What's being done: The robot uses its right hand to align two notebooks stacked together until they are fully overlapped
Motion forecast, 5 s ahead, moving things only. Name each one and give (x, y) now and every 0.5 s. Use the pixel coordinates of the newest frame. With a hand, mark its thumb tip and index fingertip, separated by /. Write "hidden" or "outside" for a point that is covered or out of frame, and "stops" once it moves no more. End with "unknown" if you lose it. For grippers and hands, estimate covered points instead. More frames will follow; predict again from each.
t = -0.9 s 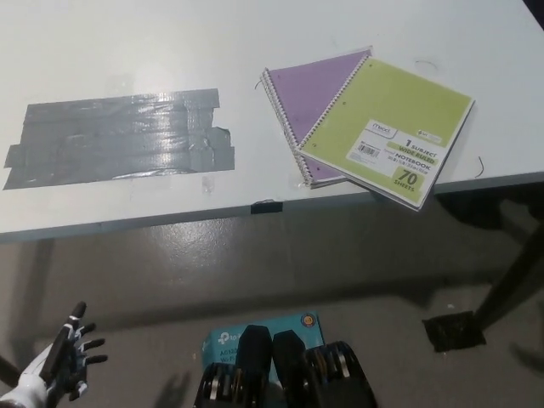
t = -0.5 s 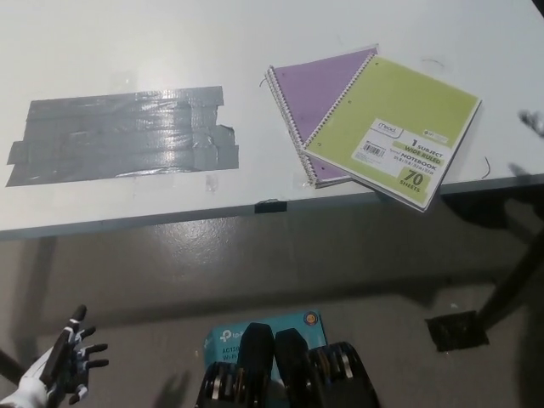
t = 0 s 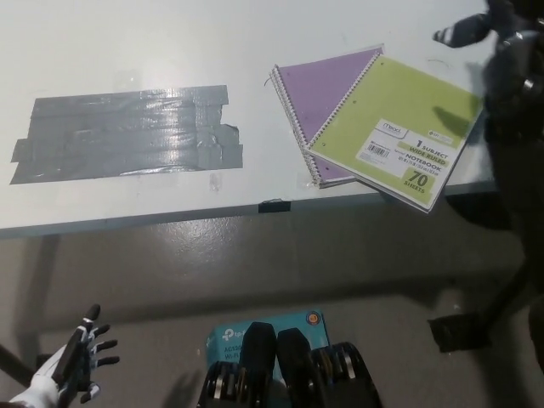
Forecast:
green spiral notebook: (397, 127) (397, 127) (400, 127) (397, 126) (393, 127) (404, 126) (410, 125) (402, 125) (382, 125) (375, 121) (366, 116)
left robot hand: (97, 306)/(109, 326) (105, 311)/(115, 332) (110, 317)/(119, 337) (124, 321)/(132, 342) (128, 324)/(137, 345) (131, 325)/(141, 345) (133, 325)/(143, 344) (139, 327)/(149, 347) (150, 330)/(159, 349) (155, 326)/(162, 345) (164, 326)/(170, 343)
right robot hand: (434, 37)/(480, 0) (372, 105)/(400, 19) (346, 150)/(385, 85) (341, 145)/(391, 98) (337, 148)/(378, 107) (357, 152)/(372, 120) (378, 160)/(372, 133) (382, 167)/(368, 139) (370, 173)/(351, 142) (373, 171)/(348, 140) (370, 170)/(343, 139)

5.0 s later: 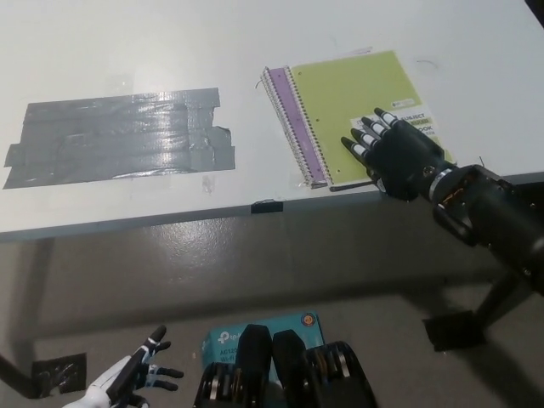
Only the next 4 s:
green spiral notebook: (366, 116) (351, 117) stops
left robot hand: (164, 326)/(170, 343) (168, 327)/(174, 343) (169, 330)/(175, 345) (168, 348)/(172, 363) (167, 388)/(172, 399) (165, 399)/(171, 406) (164, 398)/(170, 406) (158, 376)/(163, 390) (160, 364)/(163, 399)
right robot hand: (370, 170)/(343, 139) (352, 168)/(325, 137) (349, 167)/(321, 136) (345, 144)/(319, 114) (338, 44)/(319, 24) outside (513, 209)/(506, 157) outside (533, 357)/(542, 374)

